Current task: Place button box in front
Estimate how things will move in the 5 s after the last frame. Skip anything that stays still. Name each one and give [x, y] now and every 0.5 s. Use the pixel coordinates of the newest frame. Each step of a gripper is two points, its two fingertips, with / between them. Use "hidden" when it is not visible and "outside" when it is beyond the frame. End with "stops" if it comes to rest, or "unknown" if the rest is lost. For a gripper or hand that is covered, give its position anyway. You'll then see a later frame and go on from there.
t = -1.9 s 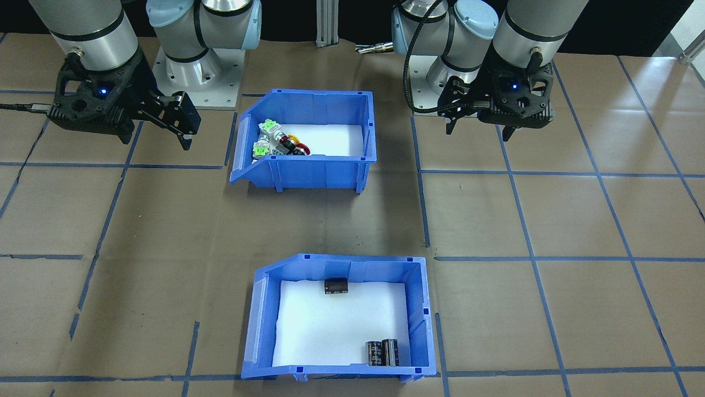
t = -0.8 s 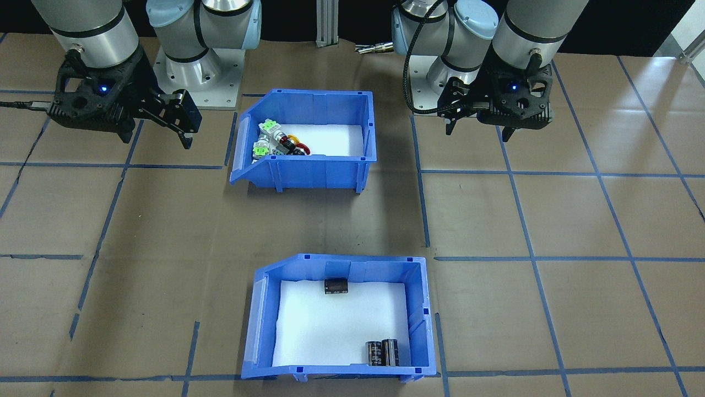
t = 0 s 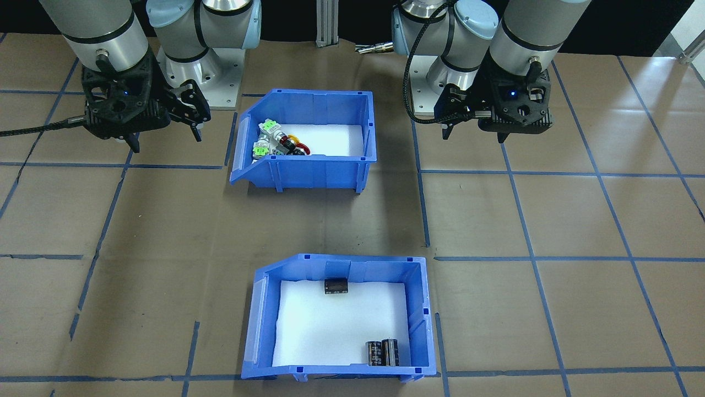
blue bin with push buttons: [306, 140] [306, 140] [306, 140] [306, 140] [306, 140] [306, 140] [306, 140] [306, 140] [309, 141] [319, 146] [352, 163]
blue bin with black capacitors: [339, 318] [339, 318] [339, 318] [339, 318] [339, 318] [339, 318] [332, 316] [326, 315] [293, 310] [187, 292] [108, 245]
robot's left gripper: [497, 139]/[446, 136] [459, 119]/[418, 133] [400, 90]/[375, 119] [353, 86]/[345, 117] [334, 81]/[330, 111] [324, 74]/[321, 104] [319, 77]/[317, 107] [319, 90]/[318, 106] [318, 99]/[318, 99] [328, 107]/[328, 107] [365, 118]/[365, 118]
robot's right gripper: [197, 139]/[139, 149] [192, 149]/[139, 178] [207, 170]/[171, 215] [277, 206]/[257, 255] [343, 219]/[338, 265] [367, 233]/[367, 275] [363, 257]/[364, 269] [356, 266]/[356, 268] [320, 261]/[320, 262] [211, 240]/[211, 241] [118, 196]/[118, 197]

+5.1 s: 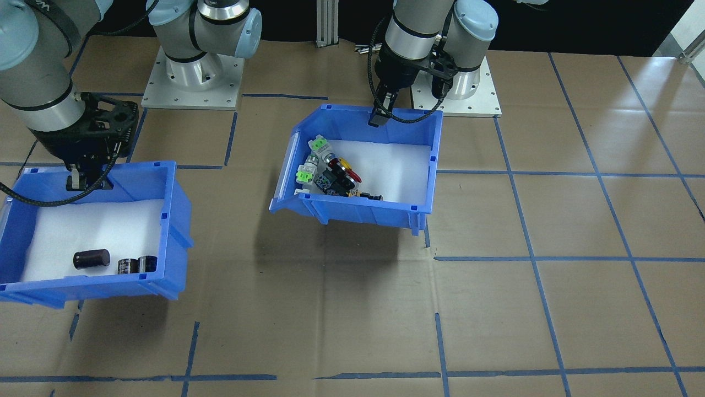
blue bin with push buttons: [360, 168] [375, 252] [367, 301] [344, 327] [321, 353] [306, 367] [295, 371] [290, 364] [295, 338] [297, 323] [297, 323]
blue bin with black capacitors: [91, 234] [114, 194] [130, 174] [142, 167] [154, 160] [162, 156] [168, 154] [182, 152] [209, 150] [235, 150] [258, 154]
robot's left gripper: [372, 125]/[372, 125] [376, 195]/[376, 195] [348, 278]/[348, 278] [325, 307]/[325, 307] [309, 345]/[309, 345] [296, 372]/[296, 374] [284, 378]/[286, 396] [267, 330]/[267, 354] [286, 265]/[284, 308] [324, 224]/[314, 263] [397, 201]/[371, 234]
robot's right gripper: [112, 187]/[111, 188] [128, 149]/[128, 150] [156, 117]/[156, 117] [180, 109]/[180, 109] [180, 112]/[180, 112] [166, 120]/[166, 120] [165, 117]/[165, 117] [200, 109]/[200, 109] [231, 107]/[231, 107] [251, 110]/[251, 110] [271, 110]/[271, 110]

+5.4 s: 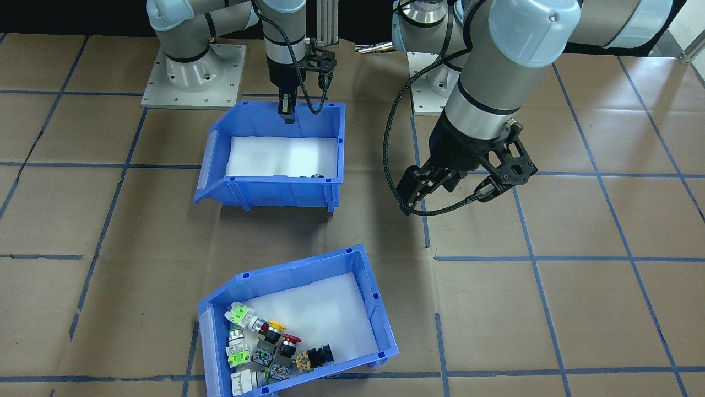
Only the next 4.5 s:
blue bin with black capacitors: [275, 157] [280, 159] [284, 162] stops
robot's left gripper: [444, 189]/[404, 211] [485, 166]/[432, 169] [503, 144]/[448, 141] [515, 121]/[458, 120] stops
robot's right gripper: [290, 120]/[290, 120] [296, 124]/[296, 124] [300, 126]/[299, 131] [303, 111]/[299, 138] [304, 108]/[299, 136] [286, 95]/[275, 125] [225, 104]/[188, 130] [191, 129]/[133, 146] [177, 166]/[116, 170] [172, 164]/[113, 159]

